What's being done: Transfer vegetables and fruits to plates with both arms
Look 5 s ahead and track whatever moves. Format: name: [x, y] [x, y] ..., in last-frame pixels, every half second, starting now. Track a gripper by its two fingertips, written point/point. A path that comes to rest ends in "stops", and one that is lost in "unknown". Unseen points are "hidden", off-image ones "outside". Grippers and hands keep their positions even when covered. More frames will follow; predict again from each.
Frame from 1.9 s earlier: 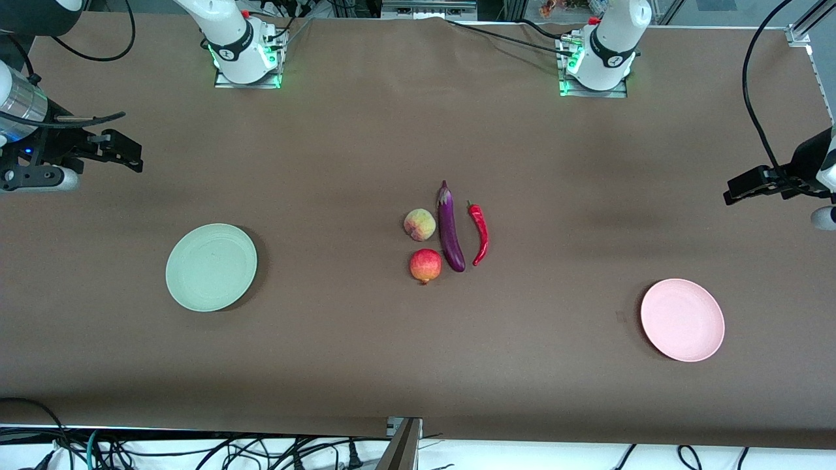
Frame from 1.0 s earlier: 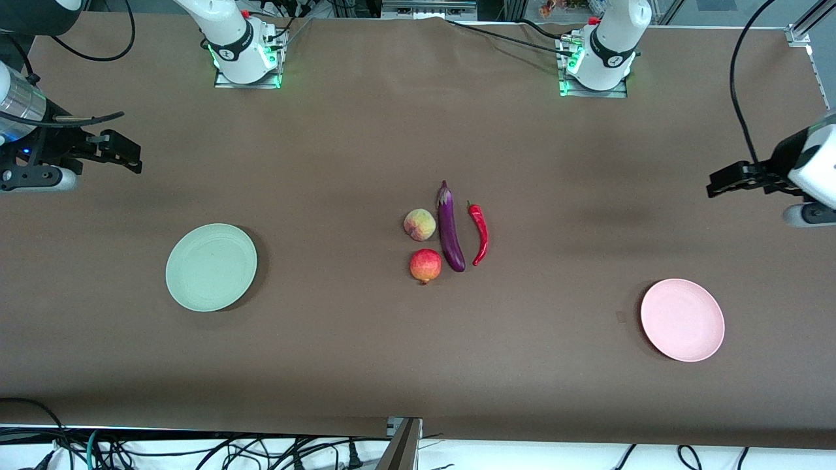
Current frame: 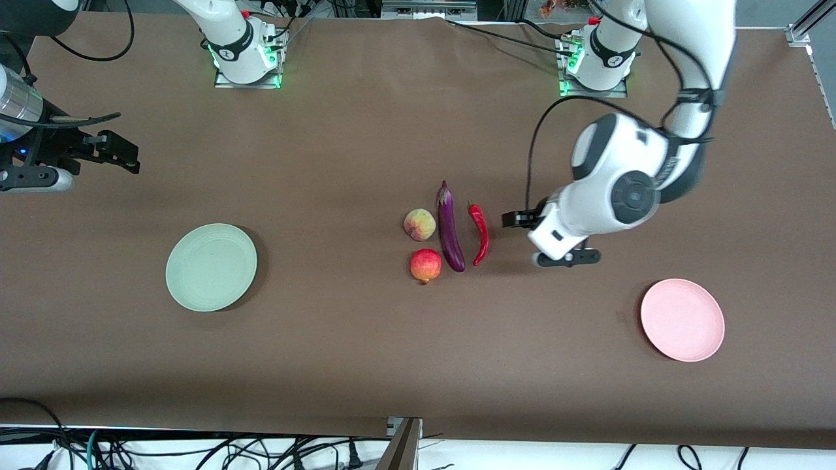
red chili pepper: [481, 234] [481, 234] [481, 235] [553, 263] [626, 292] [682, 321] [691, 337] [697, 337] stops
robot's left gripper: [509, 223]/[546, 221] [468, 231]/[500, 228] [474, 232]/[485, 231] [507, 250]/[513, 249] [634, 279]/[641, 278] [682, 325]/[689, 326] [686, 330]/[708, 336] [695, 310]/[735, 321] [665, 251]/[707, 255] [607, 224]/[649, 225] [615, 225]/[657, 225]
robot's right gripper: [80, 170]/[135, 170] [82, 172]/[136, 171] [83, 176]/[137, 175] [103, 190]/[155, 188] [139, 206]/[188, 201] [242, 228]/[287, 229] [355, 231]/[392, 239] [382, 224]/[416, 232] [395, 221]/[428, 228] [399, 223]/[432, 230] [403, 225]/[431, 231]

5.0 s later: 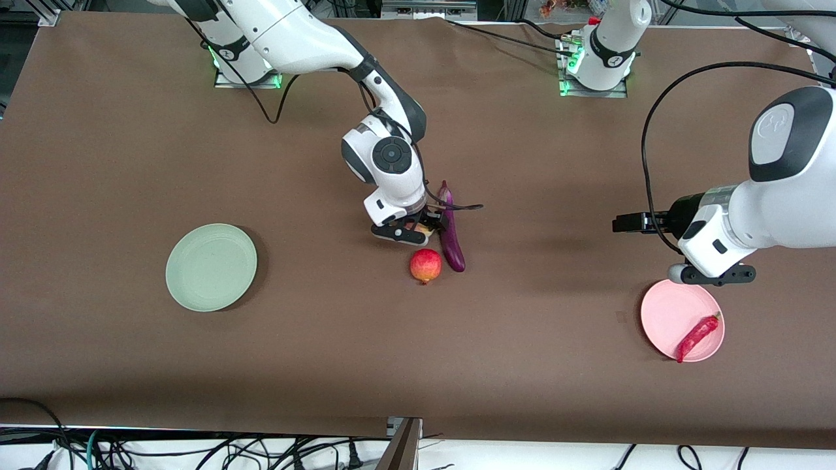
yellow-green peach: [421, 226] [421, 226] [405, 229] [348, 243] [285, 257] [245, 265] [205, 274] [191, 274] hidden [191, 274] [191, 274]
purple eggplant: [449, 228] [449, 228] [449, 228] [449, 228] [450, 229] [450, 229] [451, 230] [502, 238] [596, 271] [680, 293] [677, 295]
robot's left gripper: [615, 225]/[657, 225] [614, 225]/[656, 225] [612, 224]/[654, 224] [567, 224]/[609, 224] [463, 228]/[499, 226] [427, 219]/[459, 217] [440, 226]/[453, 225] [487, 232]/[499, 230] [596, 268]/[608, 267] [676, 284]/[688, 287] [674, 286]/[685, 290]
robot's right gripper: [403, 225]/[431, 231] [403, 226]/[429, 231] [395, 229]/[421, 235] [344, 237]/[372, 240] [232, 266]/[262, 262] [165, 277]/[193, 271] [177, 283]/[203, 276] [171, 288]/[207, 279] [221, 288]/[256, 279] [308, 291]/[345, 286] [361, 284]/[397, 282]

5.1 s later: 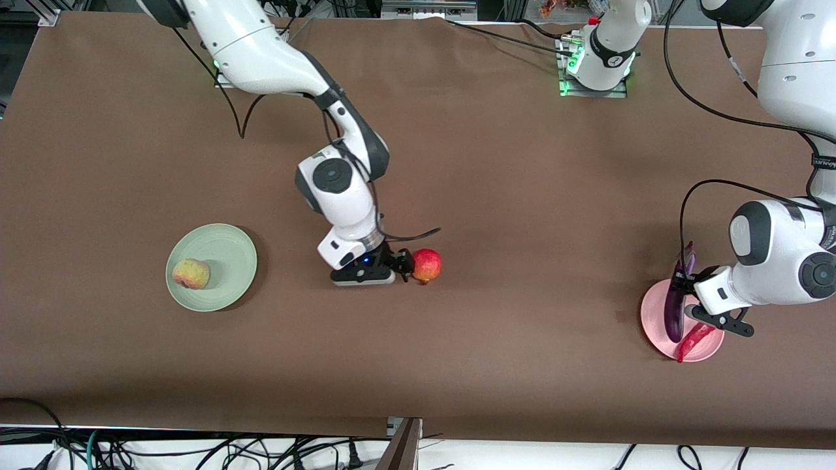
red pomegranate: [426, 265] [426, 265] [429, 264] [430, 264] [426, 265] [420, 269] [385, 275] [298, 278] [243, 274] [229, 269] [221, 266]
robot's left gripper: [673, 286]/[685, 291] [668, 285]/[703, 298] [690, 278]/[729, 290] [692, 232]/[739, 233] [709, 221]/[752, 218] [758, 223]/[803, 216] [754, 194]/[804, 188] [733, 184]/[784, 178] [729, 179]/[779, 174] [729, 182]/[778, 177] [731, 192]/[781, 187]
robot's right gripper: [369, 281]/[405, 279] [396, 272]/[431, 272] [407, 268]/[442, 269] [411, 265]/[446, 266] [411, 267]/[441, 268] [408, 273]/[439, 274] [366, 275]/[400, 276] [273, 283]/[308, 275] [221, 277]/[254, 268] [208, 271]/[239, 263] [201, 274]/[236, 265]

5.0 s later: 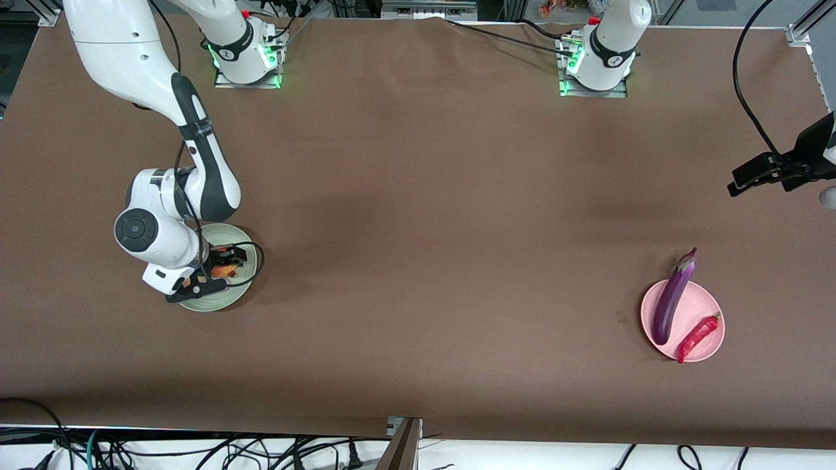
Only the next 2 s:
robot's right gripper: [202, 273]/[237, 264] [166, 260]/[207, 250] [129, 219]/[176, 214] [88, 172]/[139, 169] [77, 144]/[130, 141]

